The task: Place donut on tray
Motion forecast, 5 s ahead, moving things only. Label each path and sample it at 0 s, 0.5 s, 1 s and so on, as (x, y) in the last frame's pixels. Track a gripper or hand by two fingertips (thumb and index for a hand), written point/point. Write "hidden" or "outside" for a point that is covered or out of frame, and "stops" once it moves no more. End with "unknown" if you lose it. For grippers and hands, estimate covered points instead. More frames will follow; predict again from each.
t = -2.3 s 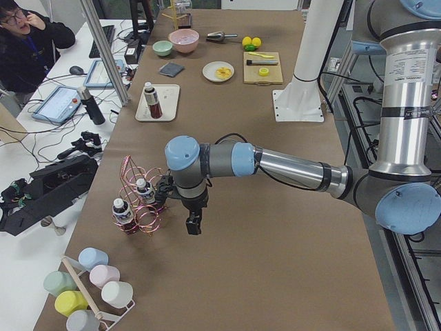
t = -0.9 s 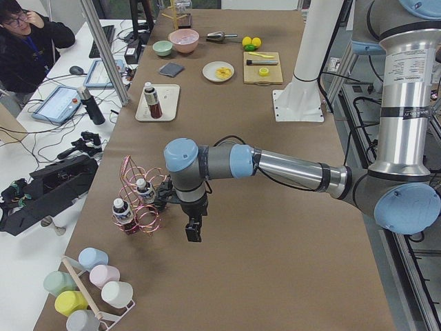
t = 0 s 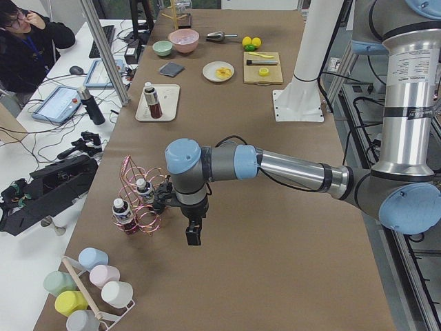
left gripper (near arm): (194, 245)/(195, 242) (195, 248)/(196, 245) (196, 250)/(197, 247) (196, 251)/(197, 248) (197, 251)/(198, 249) (197, 252)/(198, 249) stops
right gripper (far arm): outside outside outside outside outside outside outside (213, 40)/(213, 37) (216, 57)/(216, 53) (218, 63)/(218, 60) (220, 66)/(220, 63)

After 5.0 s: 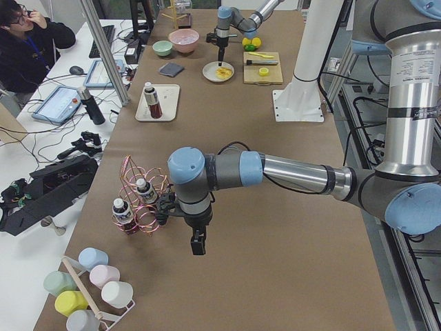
white round plate: (218, 72) (218, 73) (218, 74) (217, 75) (214, 73) (202, 75) (181, 79) (168, 84) (160, 88) (156, 92) (157, 94)
yellow donut: (223, 72) (223, 74) (223, 75) (223, 76) (219, 74) (207, 76) (187, 81) (174, 86) (166, 90) (162, 94) (163, 96)
right gripper (far arm): (220, 66)/(220, 63) (220, 66)/(220, 64) (220, 66)/(220, 64) (220, 66)/(220, 64) (217, 64)/(217, 62) (206, 65)/(206, 64) (187, 70)/(189, 68) (175, 74)/(177, 72) (167, 78)/(169, 77) (163, 82)/(164, 80) (161, 83)/(165, 80)
human hand on the right: (27, 19)/(25, 14) (27, 18)/(26, 14) (27, 18)/(26, 14) (28, 18)/(26, 14) (28, 19)/(27, 15) (28, 20)/(27, 15) (28, 20)/(27, 16) (24, 21)/(24, 16) (16, 21)/(18, 16) (11, 18)/(12, 10) (9, 14)/(6, 4)
human hand on the left: outside outside outside outside outside outside outside outside (36, 66)/(45, 70) (31, 63)/(40, 67) (26, 60)/(34, 63)

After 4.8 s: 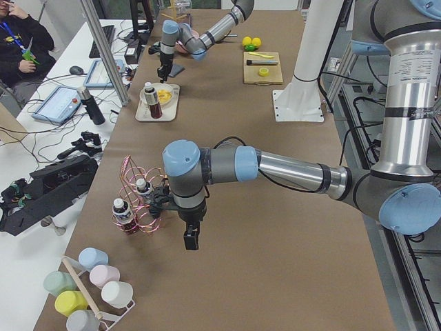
left gripper (near arm): (192, 250)/(192, 247) (192, 250)/(193, 247) (193, 251)/(193, 248) (193, 251)/(194, 248) (194, 252)/(195, 250) (198, 256)/(198, 254) (204, 263)/(204, 260) (209, 269)/(209, 266) (209, 269)/(209, 266) (208, 265)/(208, 262) (207, 261)/(207, 257)
right gripper (far arm): (162, 83)/(164, 81) (160, 82)/(167, 78) (164, 75)/(172, 71) (172, 64)/(179, 60) (185, 49)/(190, 46) (192, 41)/(195, 38) outside outside outside outside outside
human hand on the right: (9, 14)/(8, 4) (9, 14)/(5, 4) (8, 14)/(3, 5) (6, 14)/(2, 7) (7, 11)/(6, 4) (11, 17)/(10, 11) (17, 33)/(15, 27) (23, 48)/(20, 43) (28, 60)/(25, 56) (31, 64)/(29, 60) (34, 66)/(32, 62)
human hand on the left: (26, 60)/(34, 63) (26, 60)/(34, 63) (26, 60)/(34, 63) (26, 60)/(34, 63) (25, 58)/(33, 60) (25, 58)/(33, 60) (25, 62)/(34, 63) (26, 65)/(35, 65) (28, 69)/(37, 70) (30, 71)/(39, 72) (32, 72)/(41, 72)

